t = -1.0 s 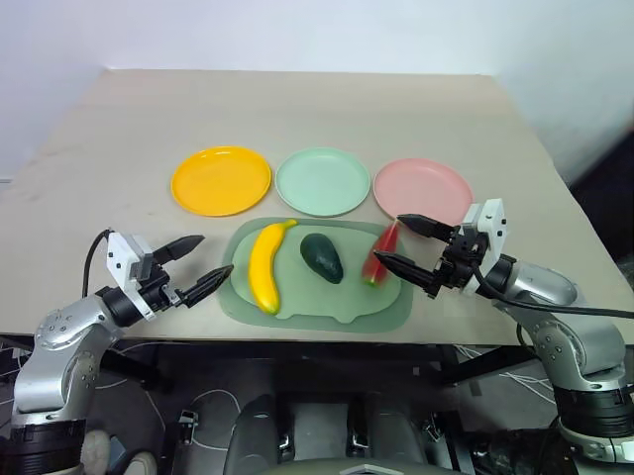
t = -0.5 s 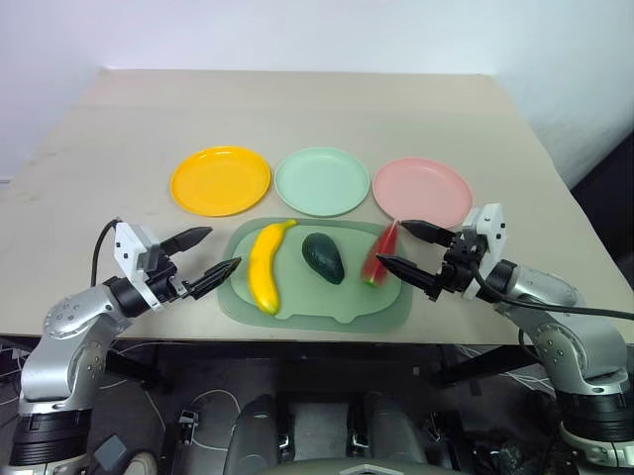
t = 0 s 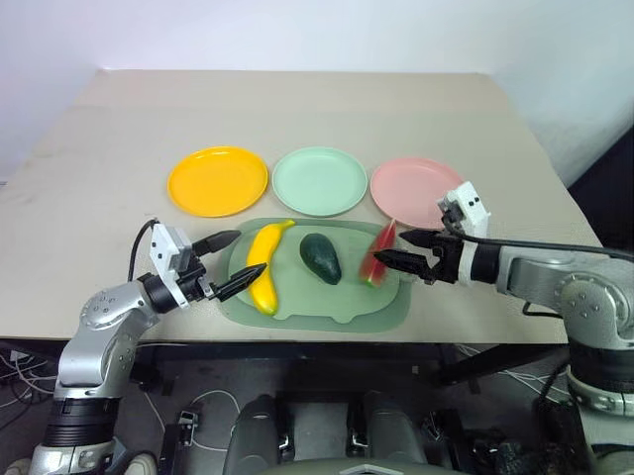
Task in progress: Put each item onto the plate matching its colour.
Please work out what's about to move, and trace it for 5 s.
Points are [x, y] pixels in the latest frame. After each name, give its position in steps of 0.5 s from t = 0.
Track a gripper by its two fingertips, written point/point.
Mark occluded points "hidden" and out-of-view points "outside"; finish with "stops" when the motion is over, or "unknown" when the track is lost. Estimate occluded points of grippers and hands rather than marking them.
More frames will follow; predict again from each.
red watermelon slice: [380, 255] [380, 259] [372, 264] [373, 261] [377, 268] [394, 216] [409, 184] [411, 184] stops
dark green avocado: [321, 257] [321, 257] [321, 257] [321, 257] [321, 257] [317, 258] [314, 258] [314, 258] [314, 258] [313, 250] [310, 211]
left gripper: [242, 233]/[267, 264] [251, 231]/[276, 263] [250, 230]/[275, 262] [248, 230]/[273, 261] [245, 228]/[271, 259] [240, 229]/[268, 261] [236, 230]/[265, 262] [234, 228]/[263, 260] [232, 226]/[260, 258] [230, 225]/[257, 256] [225, 225]/[253, 256]
right gripper: [398, 235]/[372, 254] [376, 249]/[368, 254] [372, 264]/[359, 271] [374, 261]/[358, 280] [379, 265]/[364, 280] [394, 213]/[380, 226] [399, 184]/[385, 200] [366, 210]/[355, 222] [333, 236]/[324, 243] [313, 246]/[305, 251] [312, 217]/[302, 225]

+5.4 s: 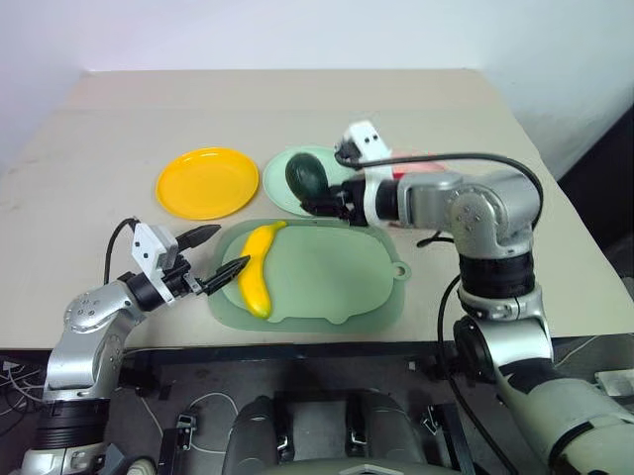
dark green avocado: [308, 180] [313, 176] [304, 185] [293, 193] [304, 194] stops
yellow banana: [256, 268] [256, 268] [256, 268] [256, 268] [263, 266] [263, 266] [266, 264] [274, 236] [222, 183] [217, 178] [220, 178]
left gripper: [221, 226]/[251, 256] [219, 230]/[249, 260] [212, 227]/[245, 255] [206, 222]/[243, 248] [216, 234]/[259, 246] [245, 236]/[288, 246] [255, 243]/[282, 250] [261, 219]/[287, 224] [206, 173]/[229, 172] [193, 163]/[224, 162] [227, 174]/[265, 192]
right gripper: [311, 194]/[300, 205] [315, 181]/[307, 196] [338, 174]/[319, 195] [361, 176]/[332, 204] [371, 217]/[352, 255] [373, 215]/[352, 251] [378, 216]/[354, 252] [375, 210]/[350, 246] [370, 205]/[345, 240] [371, 205]/[345, 239] [377, 209]/[351, 240]

